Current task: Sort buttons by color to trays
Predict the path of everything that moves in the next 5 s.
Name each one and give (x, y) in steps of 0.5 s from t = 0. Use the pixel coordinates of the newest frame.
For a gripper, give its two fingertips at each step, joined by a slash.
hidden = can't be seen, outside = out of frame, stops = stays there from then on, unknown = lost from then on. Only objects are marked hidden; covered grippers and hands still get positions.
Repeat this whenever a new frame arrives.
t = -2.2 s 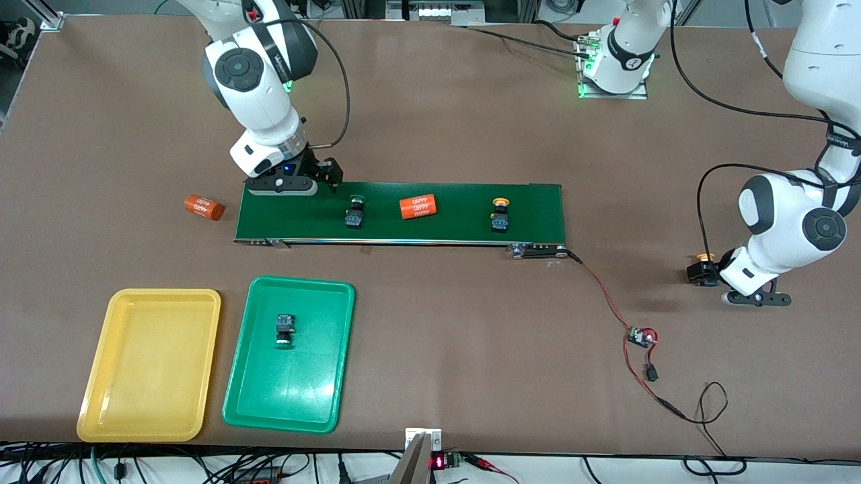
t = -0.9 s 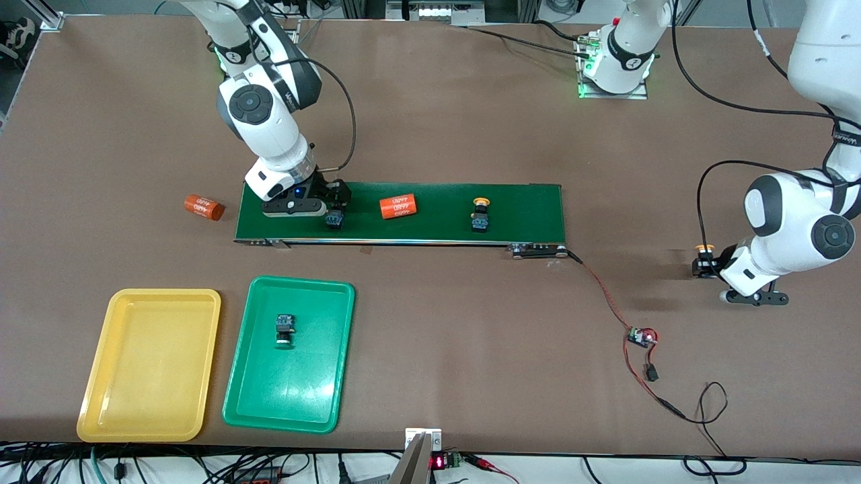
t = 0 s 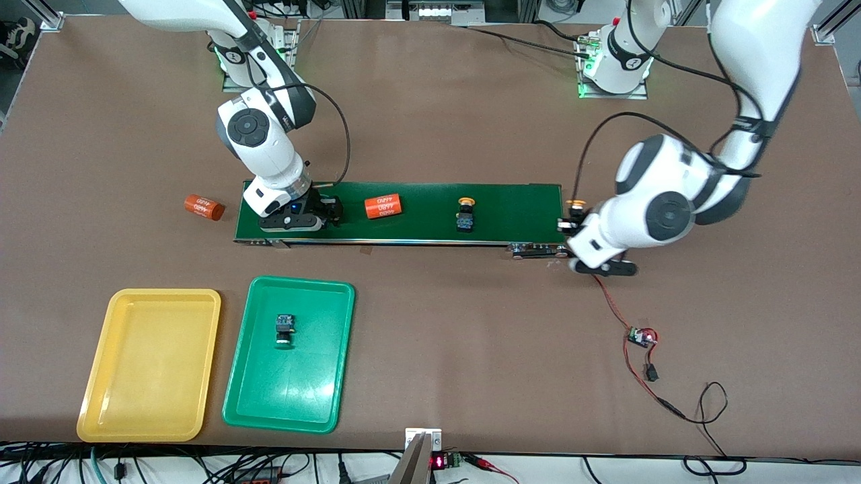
green push button: (324, 212) (320, 212) (290, 239) (273, 286) (292, 322) (302, 330) stops
orange cylinder: (383, 206) (375, 206) (368, 207) (360, 207) (353, 207) (345, 207) (337, 206) (329, 206) (321, 206) (314, 206) (306, 206)
yellow push button: (465, 214) (457, 214) (450, 214) (442, 214) (435, 214) (427, 214) (419, 214) (412, 214) (403, 214) (395, 213) (388, 212)
yellow push button: (574, 216) (538, 211) (528, 211) (521, 211) (513, 211) (505, 211) (497, 211) (490, 211) (482, 211) (474, 211) (467, 211)
robot's left gripper: (563, 228)/(579, 229) (528, 222)/(543, 224) (530, 228)/(565, 231) (597, 221)/(642, 222) (666, 189)/(716, 192) (728, 182)/(781, 182) (730, 173)/(786, 178) (720, 170)/(776, 176) stops
robot's right gripper: (305, 225)/(334, 224) (311, 226)/(326, 226) (273, 256)/(291, 256) (256, 307)/(274, 307) (284, 338)/(300, 338) (280, 341)/(307, 340) (267, 333)/(305, 333) (241, 295)/(282, 298) (252, 233)/(294, 236) (284, 211)/(324, 212) (313, 207)/(352, 207)

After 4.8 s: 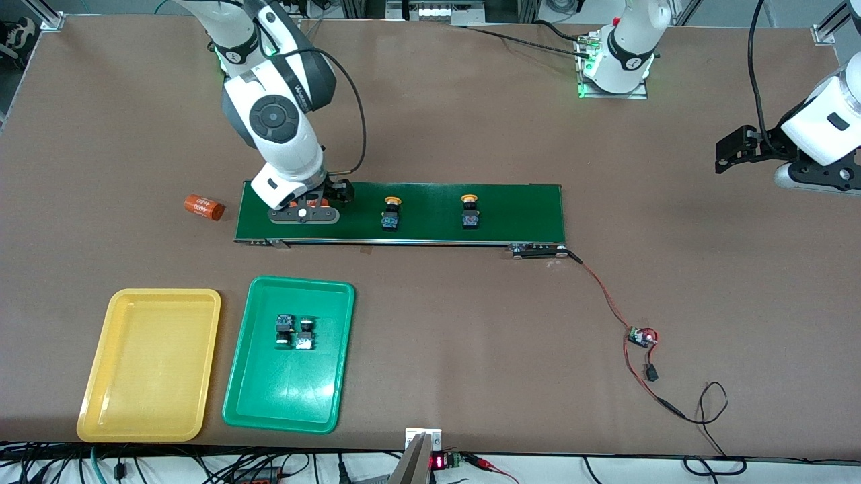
orange cylinder: (309, 206) (301, 207) (293, 207) (285, 206) (278, 206) (272, 206) (264, 206) (256, 205) (249, 204) (242, 204) (222, 219)
yellow push button: (391, 212) (383, 212) (375, 212) (367, 212) (362, 212) (361, 211) (351, 217) (273, 264) (212, 301) (173, 314) (155, 324)
yellow push button: (470, 211) (462, 211) (455, 211) (447, 211) (440, 211) (432, 210) (424, 210) (416, 210) (409, 210) (402, 210) (394, 210)
robot's right gripper: (302, 204)/(341, 205) (322, 206)/(360, 206) (324, 206)/(362, 207) (331, 208)/(368, 210) (333, 209)/(369, 211) (342, 214)/(368, 215) (346, 218)/(361, 219) (270, 275)/(288, 275) (200, 308)/(218, 306) (149, 322)/(168, 319) (139, 327)/(157, 324)

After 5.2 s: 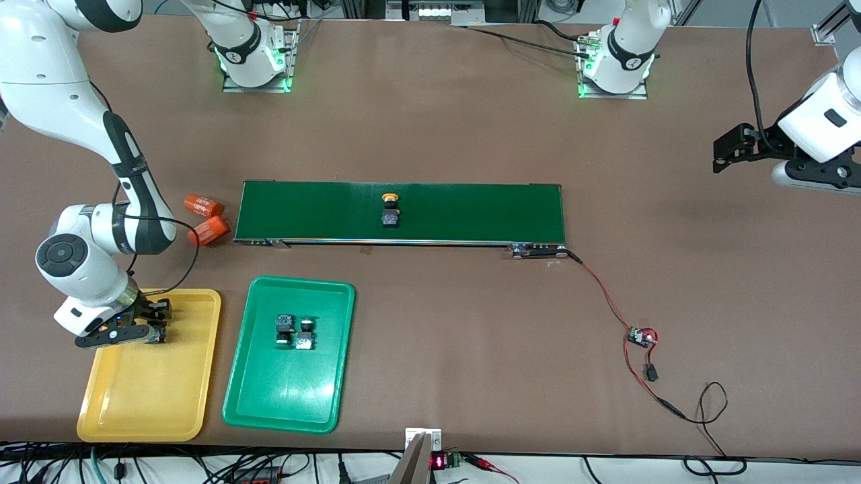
yellow push button: (390, 210) (382, 210) (374, 210) (366, 210) (358, 210) (351, 210) (345, 210) (338, 211) (326, 216) (294, 230) (221, 269)
robot's right gripper: (135, 327)/(161, 323) (135, 321)/(178, 317) (186, 260)/(229, 260) (256, 218)/(297, 219) (291, 217)/(331, 214) (310, 216)/(348, 213) (314, 216)/(351, 214) (314, 216)/(350, 215) (317, 222)/(335, 222) (283, 242)/(300, 242) (206, 287)/(225, 286)

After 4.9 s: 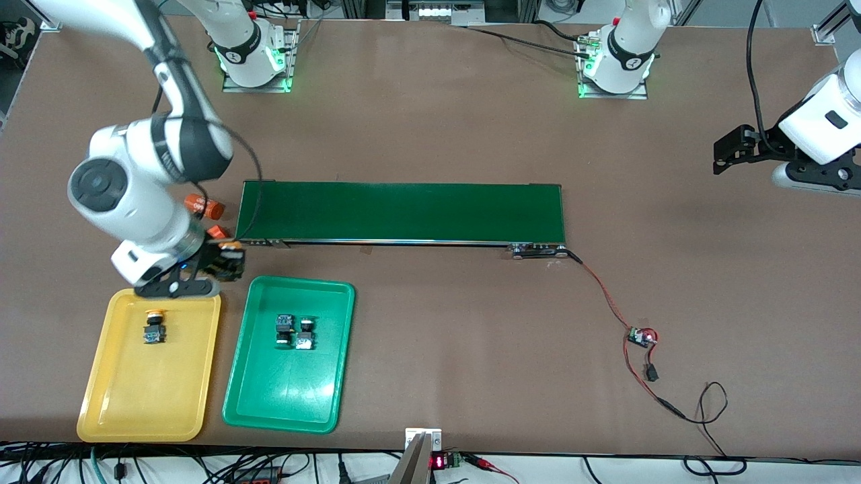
yellow push button: (230, 259) (196, 297) (183, 315) stops
robot's right gripper: (219, 275)/(238, 275) (184, 312)/(202, 310) (169, 330)/(186, 328) (157, 334)/(194, 330) (136, 294)/(183, 294) (83, 223)/(138, 226) (36, 162)/(97, 166) (52, 145)/(111, 148) (49, 146)/(105, 150) (54, 147)/(110, 151) (68, 146)/(122, 149)

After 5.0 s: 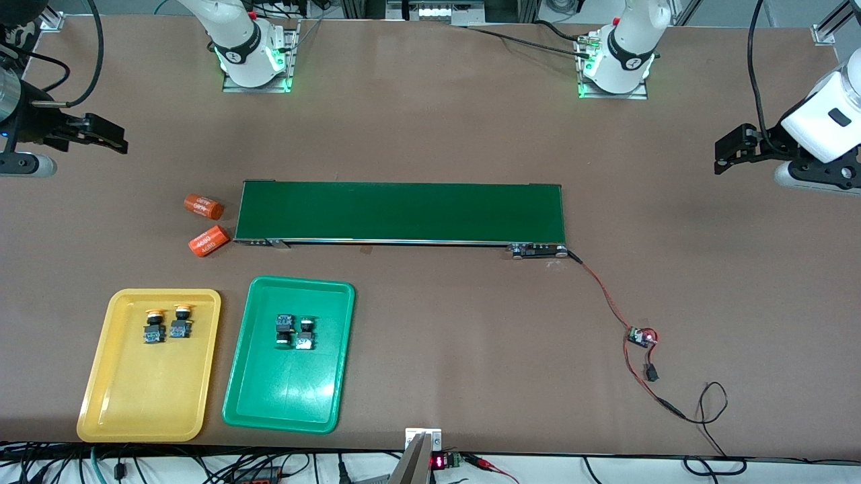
robot's right gripper: (69, 147)/(123, 149) (82, 159)/(134, 159) (81, 159)/(133, 161) (82, 158)/(133, 162) (79, 158)/(130, 162) (81, 158)/(132, 162) (89, 158)/(141, 161) stops

